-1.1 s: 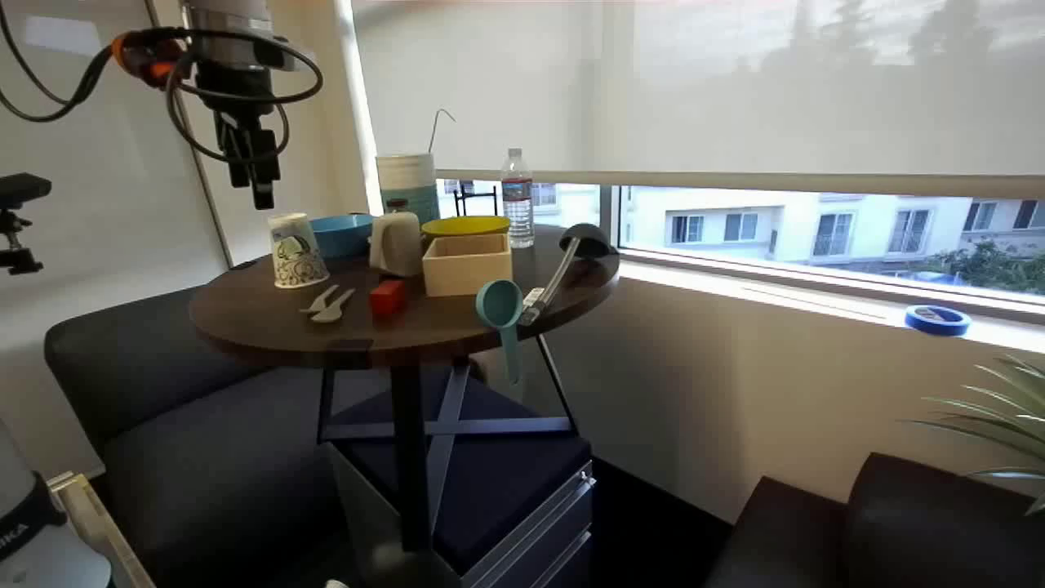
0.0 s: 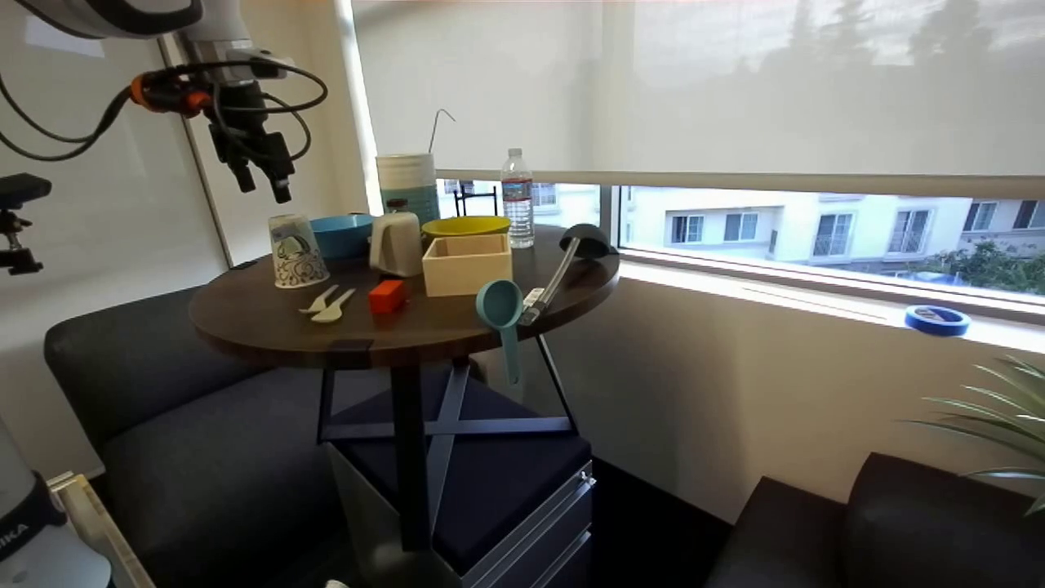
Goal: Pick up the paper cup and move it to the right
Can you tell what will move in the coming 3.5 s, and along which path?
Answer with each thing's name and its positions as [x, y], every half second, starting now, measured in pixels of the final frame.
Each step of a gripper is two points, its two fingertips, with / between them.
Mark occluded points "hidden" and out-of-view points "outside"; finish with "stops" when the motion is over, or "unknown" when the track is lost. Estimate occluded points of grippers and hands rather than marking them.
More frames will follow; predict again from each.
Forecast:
patterned paper cup: [297, 252] [297, 252] [297, 251] [299, 247] [286, 225] [264, 242] [258, 267] [260, 269]
robot gripper: [248, 191]/[284, 203] [260, 209]/[294, 218] [272, 223]/[302, 231] [277, 219]/[302, 227] [261, 193]/[288, 204] [243, 208]/[267, 219] [238, 227]/[266, 240] [233, 207]/[276, 219]

